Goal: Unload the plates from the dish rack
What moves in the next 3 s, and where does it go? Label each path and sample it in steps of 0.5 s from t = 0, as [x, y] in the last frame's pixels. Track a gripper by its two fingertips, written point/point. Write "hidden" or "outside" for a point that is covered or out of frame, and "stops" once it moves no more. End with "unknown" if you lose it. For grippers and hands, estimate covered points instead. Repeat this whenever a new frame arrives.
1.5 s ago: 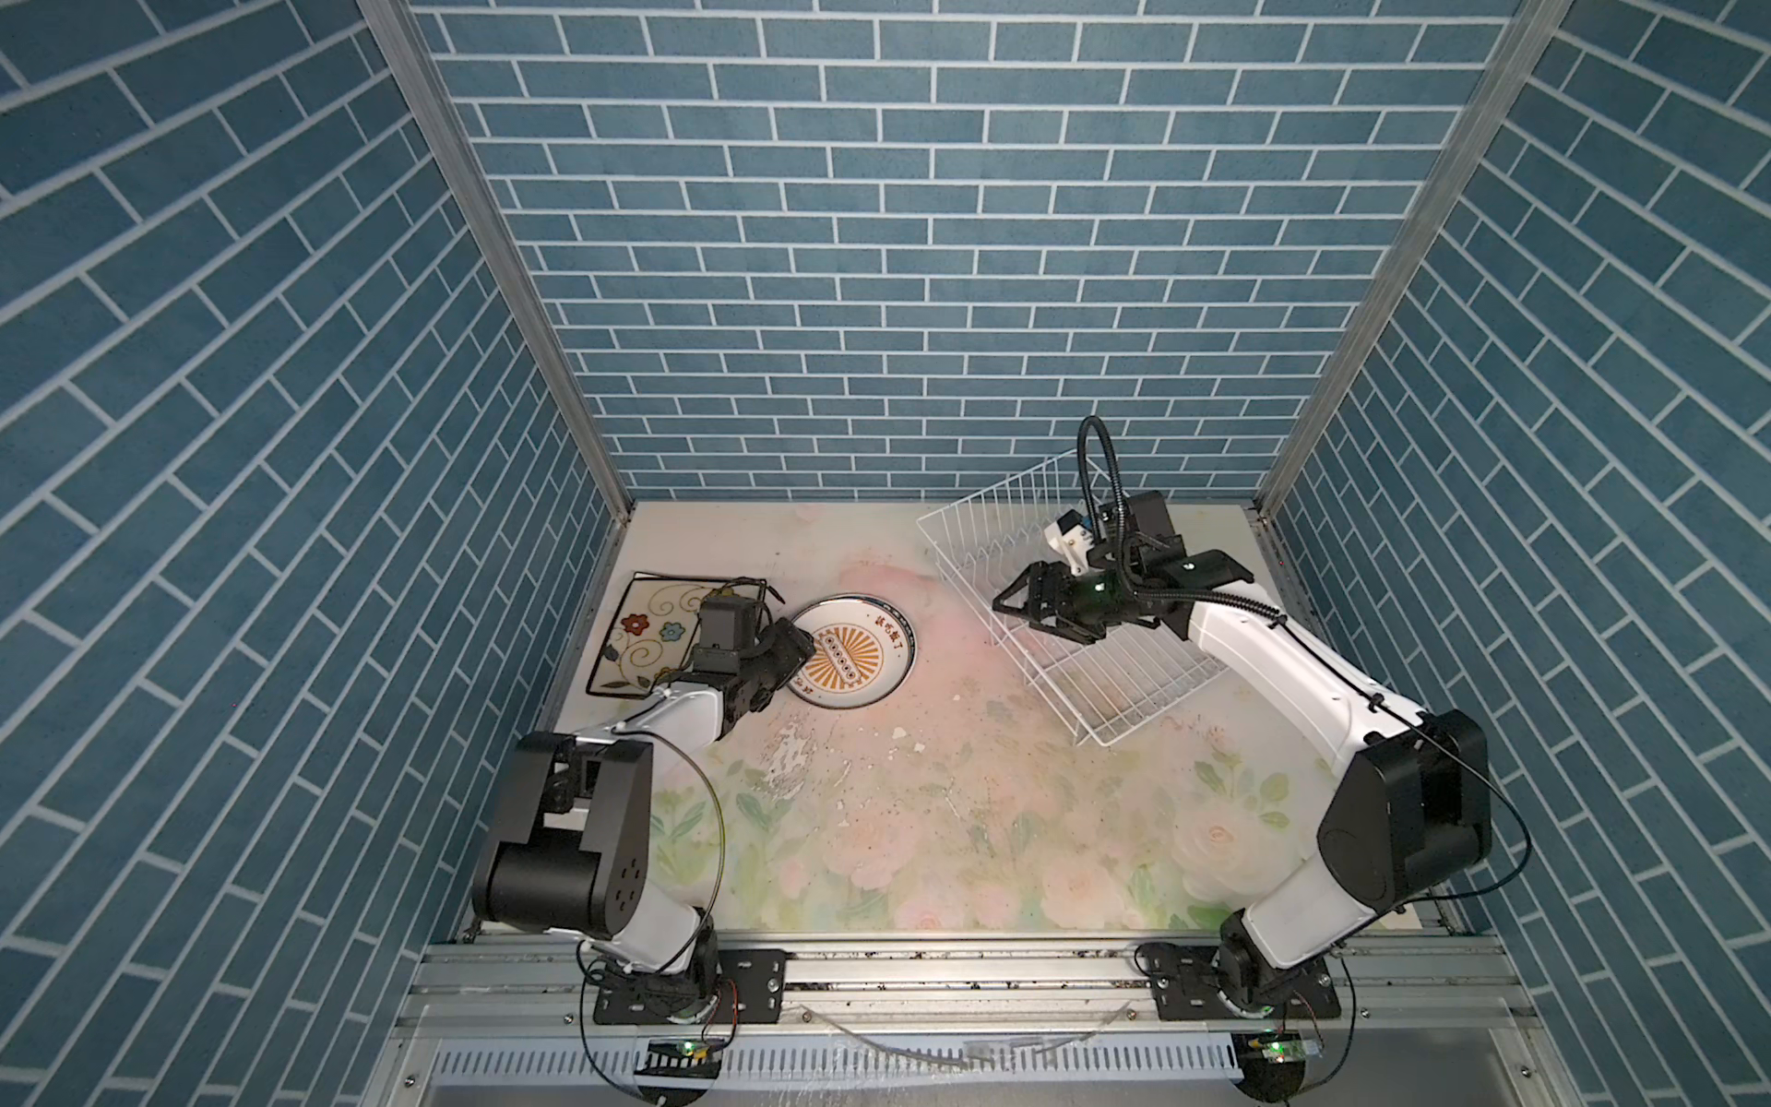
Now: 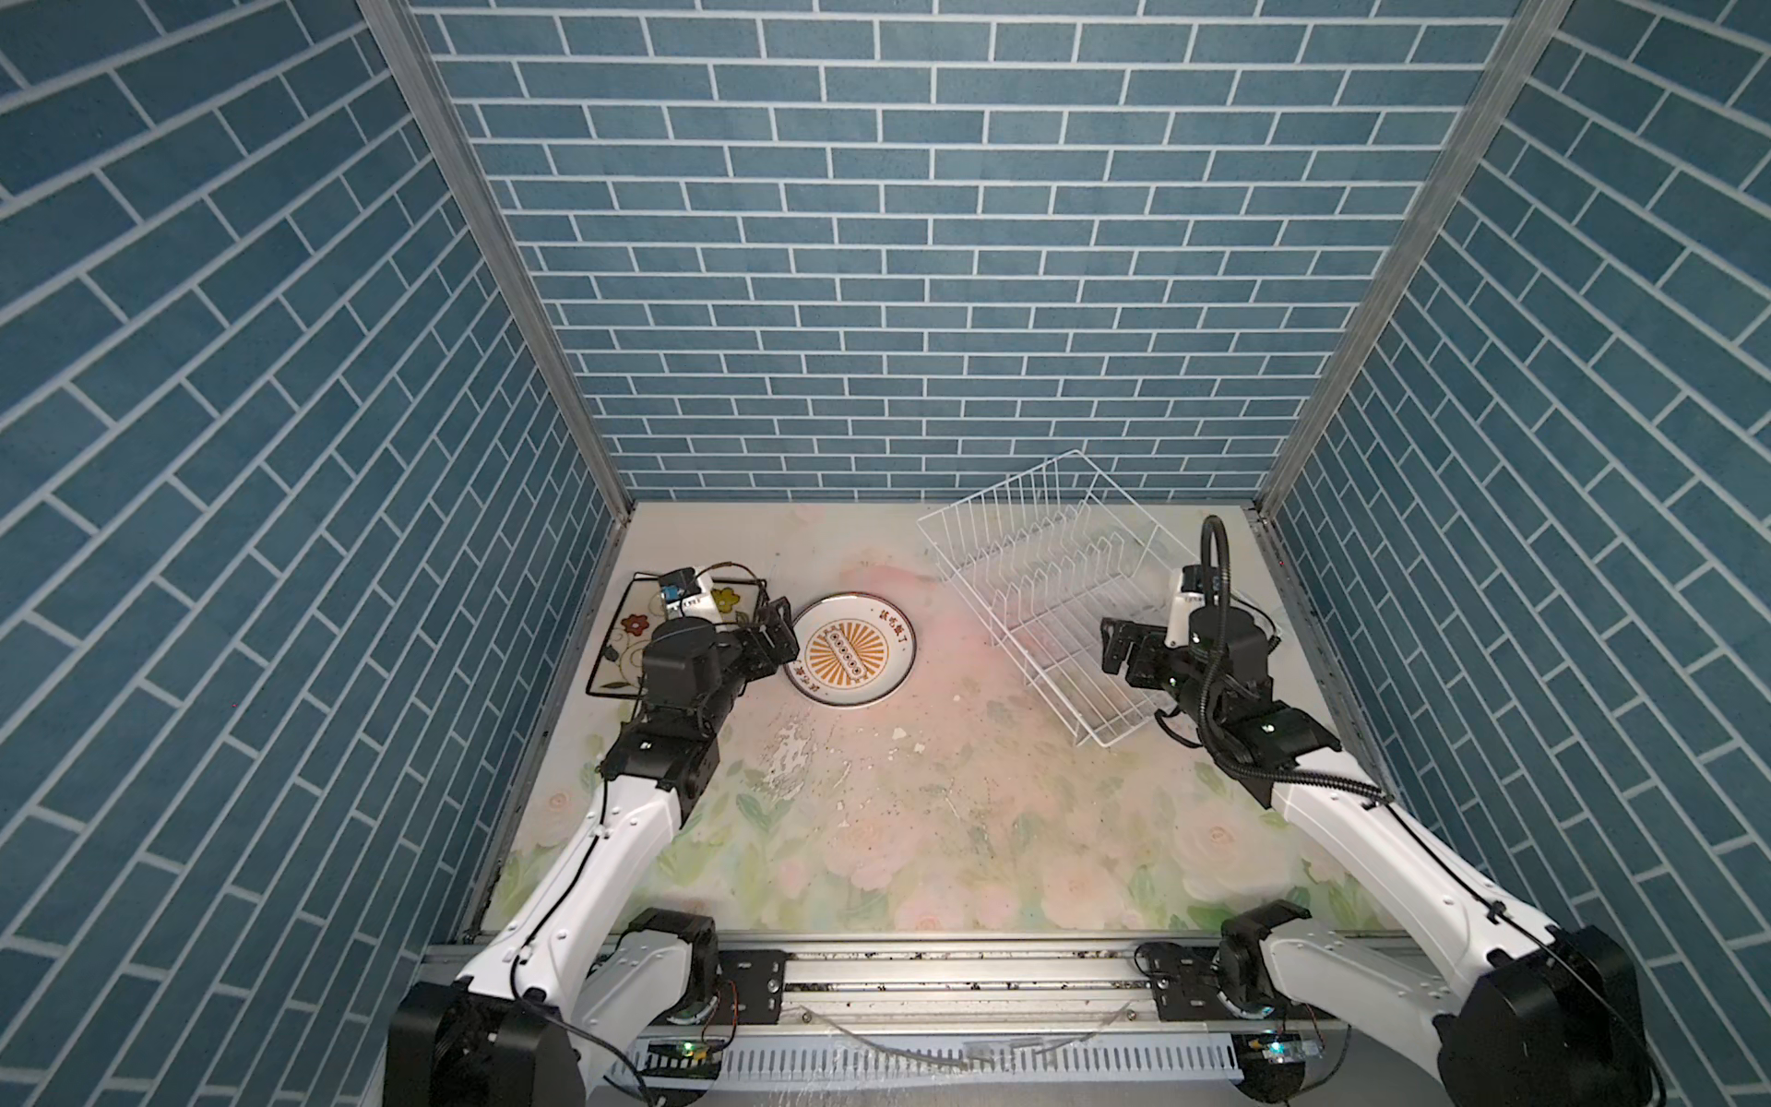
robot's left gripper: [723, 623]/[787, 601] [694, 636]/[768, 629] [693, 639]/[771, 643] [699, 651]/[772, 657] [693, 659]/[766, 662] [699, 667]/[768, 670] [673, 644]/[743, 637]
robot's right gripper: [1104, 623]/[1172, 631] [1161, 659]/[1239, 663] [1196, 641]/[1271, 653] [1205, 647]/[1280, 661] [1199, 637]/[1271, 653] [1188, 629]/[1258, 642] [1188, 630]/[1257, 642]

